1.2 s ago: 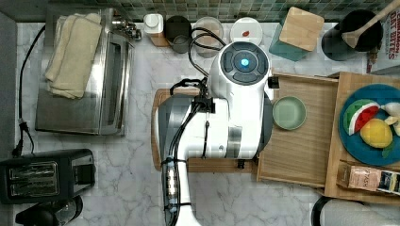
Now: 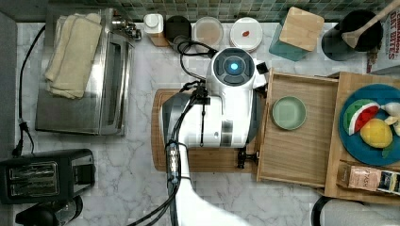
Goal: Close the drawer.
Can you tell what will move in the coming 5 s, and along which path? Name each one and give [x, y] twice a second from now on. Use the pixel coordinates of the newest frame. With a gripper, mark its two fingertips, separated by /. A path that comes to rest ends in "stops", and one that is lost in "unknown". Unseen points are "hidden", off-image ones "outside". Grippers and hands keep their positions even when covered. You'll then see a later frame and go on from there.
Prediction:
wooden drawer with black handle: [295, 129] [295, 129] [295, 129] [295, 129] [295, 129] [299, 129] [310, 130] [329, 132] [351, 135] [361, 136] [361, 136]
small green bowl: [289, 113] [289, 113] [289, 113] [289, 113] [289, 113] [294, 114] [304, 115] [317, 116] hidden hidden hidden
gripper: [222, 98]/[216, 96] [215, 104]/[210, 103] [212, 99]/[207, 98] [218, 96]/[213, 95] [230, 97]/[225, 96] [243, 112]/[238, 111] [257, 114]/[251, 113] [276, 118]/[271, 117] [303, 123]/[298, 123] [310, 126]/[305, 125] [310, 126]/[305, 125]

